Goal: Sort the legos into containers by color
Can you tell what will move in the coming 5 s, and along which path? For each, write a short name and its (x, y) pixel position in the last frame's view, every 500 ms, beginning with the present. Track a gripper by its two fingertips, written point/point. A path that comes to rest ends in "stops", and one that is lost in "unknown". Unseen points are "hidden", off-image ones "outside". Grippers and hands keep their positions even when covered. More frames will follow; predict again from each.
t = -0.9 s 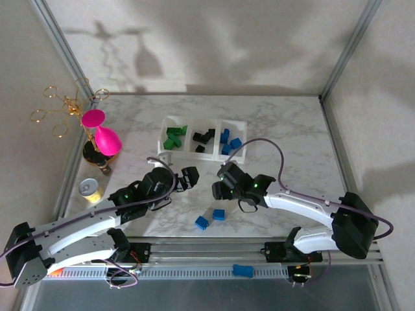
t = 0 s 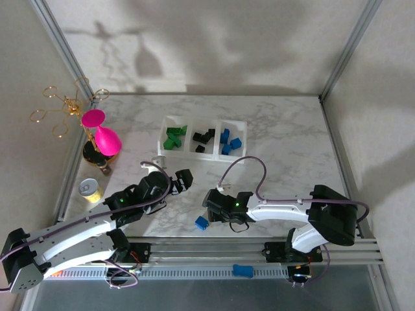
robot's left gripper: (168, 177)/(188, 172) (167, 177)/(188, 172) (168, 170)/(189, 165) (169, 161)/(190, 155) (168, 159)/(189, 153) (166, 158)/(186, 151) (157, 170)/(177, 163) (152, 177)/(171, 169) (150, 180)/(169, 172) stops
robot's right gripper: (213, 214)/(228, 212) (218, 211)/(228, 210) (229, 164)/(240, 165) (228, 136)/(238, 136) (225, 130)/(236, 130) (222, 128)/(236, 128) (206, 178)/(221, 174) (195, 216)/(212, 209) (197, 227)/(209, 217) (199, 225)/(206, 219) (199, 209)/(205, 206)

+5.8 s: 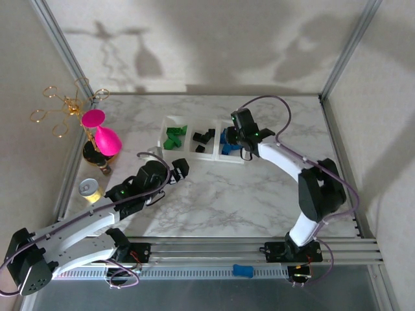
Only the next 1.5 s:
robot's left gripper: (163, 168)/(183, 161) (160, 165)/(181, 158) (127, 158)/(150, 148) (99, 167)/(121, 155)
robot's right gripper: (230, 134)/(237, 135) (227, 133)/(238, 133) (271, 121)/(295, 128) (289, 155)/(310, 164)

